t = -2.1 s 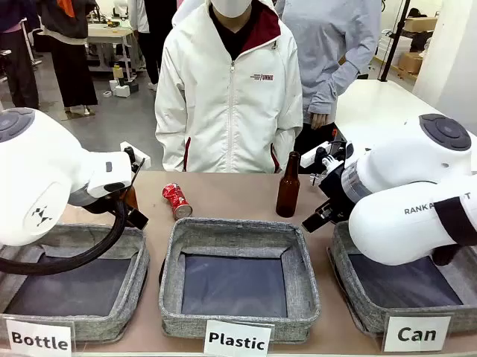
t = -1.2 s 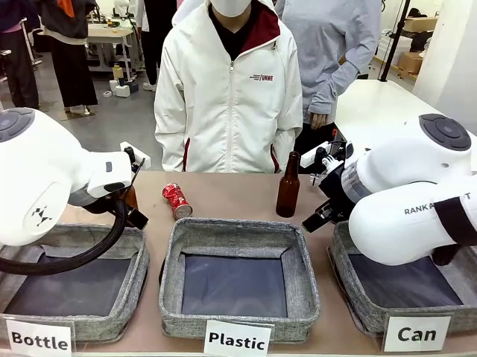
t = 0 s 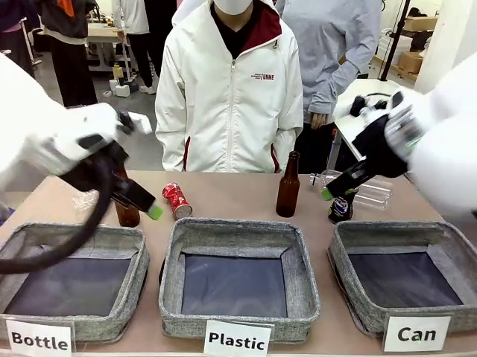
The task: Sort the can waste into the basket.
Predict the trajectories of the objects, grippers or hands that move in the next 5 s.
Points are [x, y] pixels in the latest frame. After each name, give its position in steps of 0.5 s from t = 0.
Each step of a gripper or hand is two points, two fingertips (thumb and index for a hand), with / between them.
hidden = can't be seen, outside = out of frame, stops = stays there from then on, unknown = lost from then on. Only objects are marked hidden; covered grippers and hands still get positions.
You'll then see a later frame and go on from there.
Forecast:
small plastic bottle with pink label and blue cap: [101, 194] [101, 194] [101, 194] [101, 194] [101, 194] [101, 182] [101, 152] [150, 167] [195, 244] [209, 282] [212, 289]
hand on the left: outside outside outside [193, 158]/[186, 166] [156, 157]/[150, 166] [109, 175]/[92, 178] [114, 153]/[84, 147] [171, 164]/[151, 160] [214, 223]/[207, 243] [216, 206]/[214, 225] [201, 156]/[200, 162]
robot's left gripper: [159, 218]/[134, 204] [43, 161]/[38, 169] outside outside outside stops
robot's right gripper: [351, 181]/[323, 195] [416, 185]/[405, 174] outside outside outside outside [460, 212]/[467, 203] [415, 187]/[423, 210] [410, 187]/[418, 211] [388, 174]/[389, 193] [366, 185]/[369, 204]

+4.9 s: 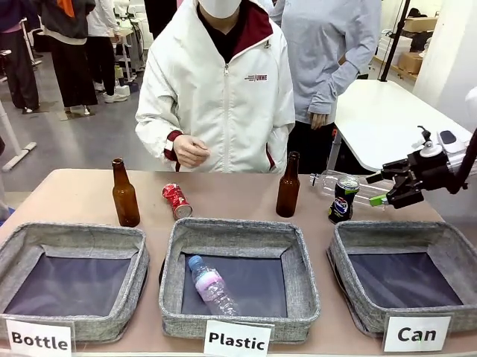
brown glass bottle: [288, 187] [288, 187] [288, 187] [288, 187] [288, 187] [288, 187] [288, 187] [288, 187] [275, 178] [241, 155] [207, 132]
black Pepsi can: [343, 200] [343, 200] [343, 200] [342, 200] [340, 198] [342, 192] [374, 173] [451, 198] [455, 228] [428, 248] [400, 269]
hand on the left: [207, 149]/[208, 155] [189, 170]/[183, 177] outside outside outside outside outside outside [193, 163]/[186, 171] [192, 145]/[186, 158] [191, 126]/[187, 144]
hand on the right: outside outside outside outside outside outside [268, 172]/[275, 178] [275, 194]/[302, 196] [269, 190]/[288, 194] [253, 174]/[264, 178] [238, 157]/[240, 162]
robot's right gripper: [368, 183]/[370, 201] [357, 189]/[360, 207] [347, 188]/[348, 205] [337, 194]/[337, 201] [335, 196]/[336, 198] [335, 190]/[336, 198] [361, 155]/[368, 167] [453, 192]/outside [452, 220]/[467, 235] [447, 225]/[466, 243] [445, 219]/[474, 246]

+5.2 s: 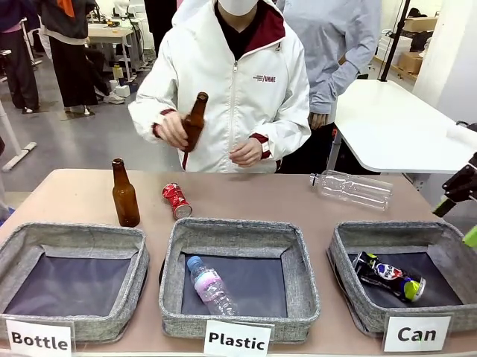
brown glass bottle: [193, 123] [120, 169] [75, 268] [66, 276] [57, 283] [47, 288] stops
brown glass bottle: [125, 196] [125, 196] [125, 196] [125, 196] [125, 196] [125, 196] [125, 196] [125, 196] [125, 196] [125, 196] [117, 207]
hand on the left: [191, 119]/[187, 138] [137, 162]/[107, 177] [93, 246]/[54, 255] [144, 193]/[122, 200] [194, 140]/[189, 145] [215, 120]/[218, 126] [213, 121]/[216, 127] [201, 126]/[201, 134] [163, 164]/[142, 174] [143, 200]/[114, 207] [133, 214]/[104, 221]
hand on the right: [232, 150]/[230, 156] [241, 152]/[240, 159] [241, 155]/[241, 162] [235, 156]/[235, 163] [229, 157]/[228, 164] [224, 158]/[224, 165] [224, 158]/[224, 164] [228, 154]/[228, 160] [238, 152]/[236, 159] stops
robot's left gripper: outside outside outside outside outside outside outside/[5, 201] outside/[2, 198] [4, 155]/[17, 200] [45, 137]/[42, 179] [65, 148]/[41, 170]
robot's right gripper: [439, 217]/[467, 243] [402, 185]/[428, 196] [400, 181]/[434, 170] [403, 175]/[435, 157] stops

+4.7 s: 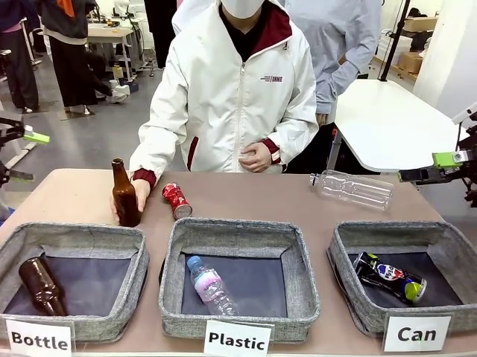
brown glass bottle: [125, 196] [112, 215] [98, 234] [94, 279] [86, 281] [79, 283] stops
large clear plastic bottle: [353, 190] [353, 190] [353, 190] [353, 190] [353, 190] [353, 190] [353, 190] [353, 190] [353, 190] [353, 190] [335, 185]
hand on the left: [141, 209]/[116, 213] [127, 218]/[97, 226] [114, 227]/[78, 239] [125, 247]/[96, 257] [195, 168]/[187, 176] [231, 136]/[232, 143] [236, 134]/[238, 142] outside outside outside outside
hand on the right: [242, 152]/[239, 160] [241, 153]/[238, 161] [239, 154]/[238, 163] [239, 154]/[238, 163] [236, 154]/[234, 164] [230, 154]/[228, 165] [227, 154]/[226, 166] [256, 155]/[260, 165] [303, 157]/[318, 163] [322, 175]/[349, 173] [307, 171]/[336, 171]
robot's left gripper: [46, 142]/[35, 178] [73, 152]/[48, 172] outside outside outside outside [79, 145]/[45, 169] [157, 192]/[118, 197] [167, 190]/[129, 194] [180, 185]/[143, 194] [192, 198]/[158, 201]

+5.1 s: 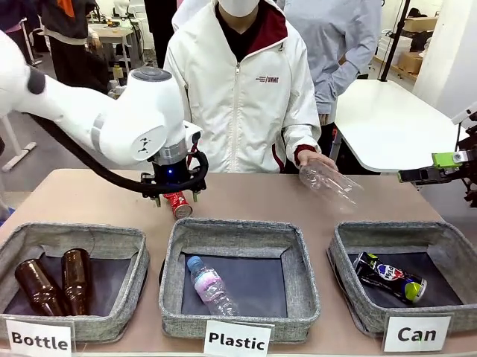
small plastic bottle with pink label and blue cap: [213, 289] [213, 289] [197, 285] [192, 282] stops
crushed red can: [177, 201] [177, 201] [177, 201] [177, 201] [176, 201] [179, 199] [151, 202] [124, 204] [96, 206] [104, 198] [177, 193]
large clear plastic bottle: [330, 184] [284, 216] [255, 260] [247, 277] stops
hand on the right: [303, 168]/[332, 170] [274, 183]/[303, 189] [257, 220]/[269, 234] [282, 175]/[287, 178] [266, 169]/[269, 176] outside outside outside outside outside outside
robot's left gripper: [194, 200]/[160, 203] [193, 198]/[162, 206] [191, 202]/[161, 210] [185, 208]/[168, 213] [184, 206]/[172, 210] [179, 208]/[177, 208] [178, 186]/[178, 186] [152, 182]/[152, 182] [118, 217]/[118, 217] [130, 207]/[130, 207] [161, 206]/[161, 206]
robot's right gripper: [401, 176]/[434, 158] [401, 176]/[434, 158] [401, 176]/[434, 158] [401, 176]/[434, 158] [401, 176]/[434, 158] [401, 176]/[434, 158] [401, 176]/[434, 158] [401, 176]/[434, 158] [401, 176]/[434, 158] [401, 176]/[434, 158] [420, 187]/[444, 169]

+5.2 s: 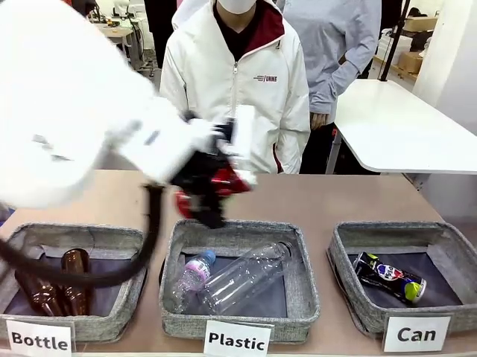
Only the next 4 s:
crushed red can: [213, 191] [352, 204] [414, 220] [412, 245] [393, 271] [381, 283] [385, 288] stops
robot's left gripper: [221, 202]/[221, 202] [368, 212]/[368, 212] [436, 238]/[437, 234] [432, 260]/[441, 224] [428, 260]/[439, 224] [386, 249]/[394, 214] [277, 200]/[282, 175] [157, 167]/[156, 168] [70, 170]/[71, 190]
robot's right gripper: [472, 197]/outside outside outside outside outside outside outside [369, 195]/[377, 175] [365, 174]/[370, 147]

